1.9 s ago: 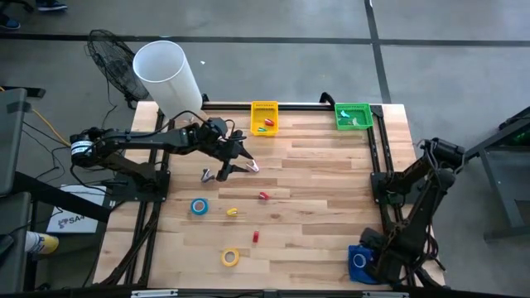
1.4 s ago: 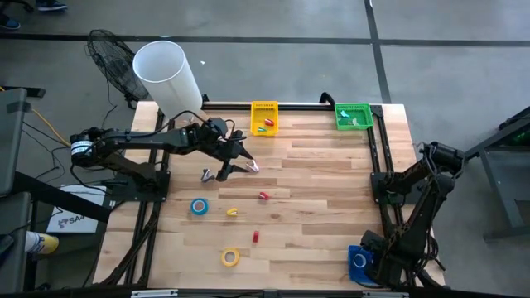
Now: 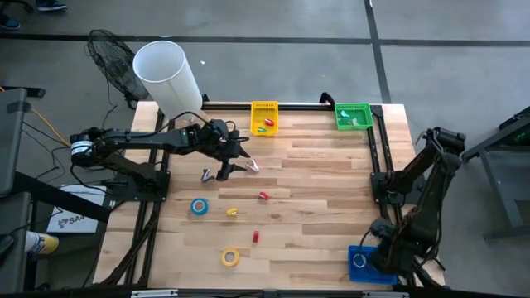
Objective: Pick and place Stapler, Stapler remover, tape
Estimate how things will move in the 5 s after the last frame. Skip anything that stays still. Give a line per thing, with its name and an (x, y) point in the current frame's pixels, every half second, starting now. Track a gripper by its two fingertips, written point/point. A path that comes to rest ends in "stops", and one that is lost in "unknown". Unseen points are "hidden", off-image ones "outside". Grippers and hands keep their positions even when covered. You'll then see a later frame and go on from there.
blue tape roll: (199, 206) (199, 206) (199, 206) (199, 206) (199, 208) (199, 209) (200, 209) (200, 209) (199, 209) (207, 207) (242, 199)
robot's left gripper: (249, 157)/(247, 169) (228, 158)/(230, 169) (212, 180)/(214, 191) (198, 184)/(203, 194) (199, 189)/(202, 200) (199, 195)/(201, 205) (196, 195)/(199, 205) (198, 198)/(201, 205) (196, 199)/(198, 206) (212, 199)/(213, 201) (250, 189)/(250, 191)
robot's right gripper: (387, 251)/(391, 246) (358, 203)/(362, 197) (345, 186)/(348, 179) (342, 181)/(346, 175) (340, 183)/(343, 176) (341, 185)/(344, 179) (341, 187)/(344, 180) (341, 190)/(343, 183) (340, 191)/(343, 184) (323, 199)/(325, 192) (308, 201)/(309, 194)

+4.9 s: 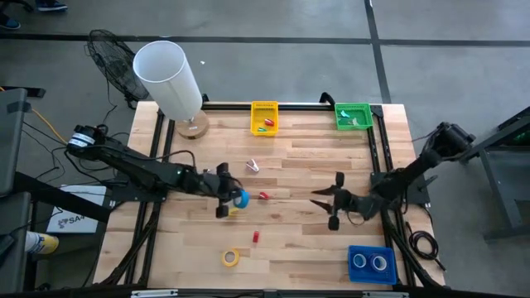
blue tape roll: (240, 199) (248, 198) (257, 197) (258, 198) (258, 198) (260, 197) (285, 197) (309, 198) hidden hidden hidden
robot's left gripper: (245, 191)/(245, 193) (261, 189)/(261, 191) (262, 189)/(262, 191) (262, 189)/(262, 191) (262, 188)/(262, 192) (261, 186)/(261, 197) (255, 181)/(256, 192) stops
robot's right gripper: (310, 201)/(311, 194) (291, 204)/(291, 194) (262, 210)/(262, 198) (257, 213)/(256, 202) (256, 208)/(256, 206) (258, 207)/(258, 205) (276, 204)/(276, 202) (317, 214)/(317, 212) (349, 232)/(349, 230) (365, 243)/(365, 241) (374, 249)/(374, 247)

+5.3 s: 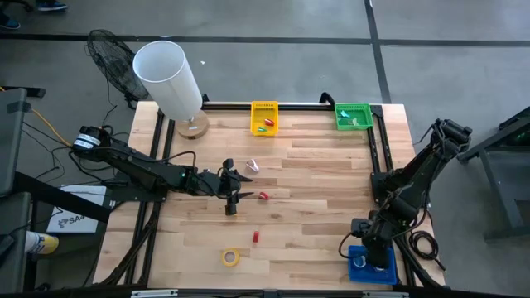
robot's left gripper: (253, 181)/(254, 192) (253, 180)/(254, 192) (253, 181)/(254, 192) (253, 181)/(254, 192) (253, 181)/(254, 193) (253, 181)/(254, 192) (253, 182)/(254, 194) (253, 182)/(254, 194) (253, 183)/(254, 194) (246, 187)/(247, 197) (233, 203)/(234, 212)
robot's right gripper: (372, 254)/(372, 252) (365, 257)/(365, 255) (365, 267)/(365, 265) (361, 268)/(361, 266) (363, 270)/(363, 269) (361, 271)/(361, 269) (363, 273)/(363, 271) (366, 268)/(366, 266) (368, 271)/(368, 264) (353, 254)/(353, 246) (332, 227)/(332, 219)

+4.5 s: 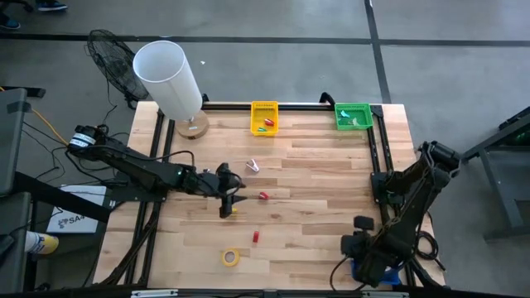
yellow tape roll: (230, 257) (230, 257) (230, 257) hidden hidden hidden hidden hidden (280, 205) (285, 205) (287, 206)
robot's left gripper: (246, 187)/(247, 197) (233, 203)/(234, 212) (223, 218)/(225, 227) (217, 232)/(222, 240) (222, 241)/(228, 250) (222, 246)/(228, 255) (224, 249)/(225, 251) (251, 217)/(251, 219) (277, 197)/(278, 199) (284, 194)/(284, 195) (286, 194)/(286, 197)
robot's right gripper: (353, 254)/(353, 246) (332, 227)/(332, 219) (323, 211)/(323, 204) (321, 205)/(322, 198) (321, 205)/(321, 198) (321, 207)/(321, 200) (319, 208)/(320, 201) (298, 221)/(298, 214) (290, 217)/(289, 209) (289, 218)/(288, 210) (288, 220)/(287, 214)

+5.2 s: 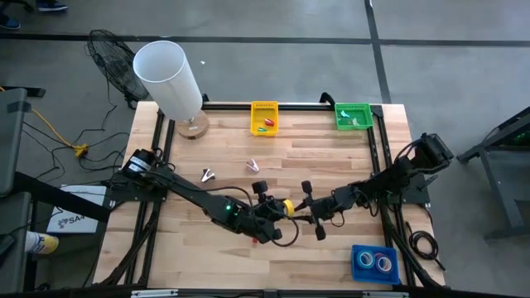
yellow tape roll: (287, 208) (286, 205) (287, 202) (304, 206) (335, 221) (356, 243) (373, 262) (375, 268) (378, 273) stops
robot's left gripper: (286, 195)/(287, 197) (285, 194)/(287, 200) (280, 193)/(282, 201) (266, 189)/(268, 196) stops
robot's right gripper: (288, 220)/(287, 217) (286, 217)/(286, 216) (285, 210)/(285, 209) (299, 213)/(299, 212) (349, 230)/(348, 229) (377, 249)/(376, 248) (383, 270)/(382, 269) (388, 280)/(387, 279) stops

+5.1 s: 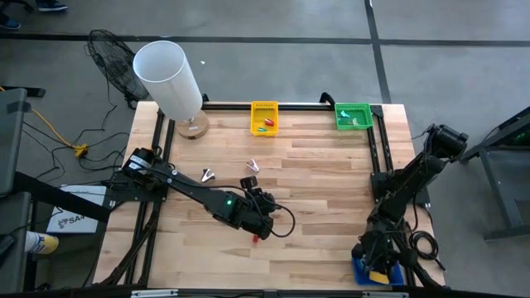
yellow tape roll: (378, 276) (373, 277) (365, 276) stops
blue plastic basket: (377, 266) (374, 267) (368, 267) stops
robot's left gripper: (268, 192)/(270, 200) (268, 194)/(270, 202) (268, 195)/(271, 202) (268, 193)/(270, 200) (254, 183)/(256, 190) (230, 167)/(233, 173) (213, 162)/(217, 168) (198, 160)/(204, 165) (192, 164)/(203, 174) (195, 167)/(204, 178) (199, 173)/(209, 183)
robot's right gripper: (389, 279)/(387, 279) (381, 280)/(378, 278) (378, 280)/(370, 275) (379, 272)/(371, 266) (349, 238)/(344, 230) (324, 187)/(324, 179) (321, 176)/(323, 166) (319, 172)/(323, 161) (316, 170)/(319, 159) stops

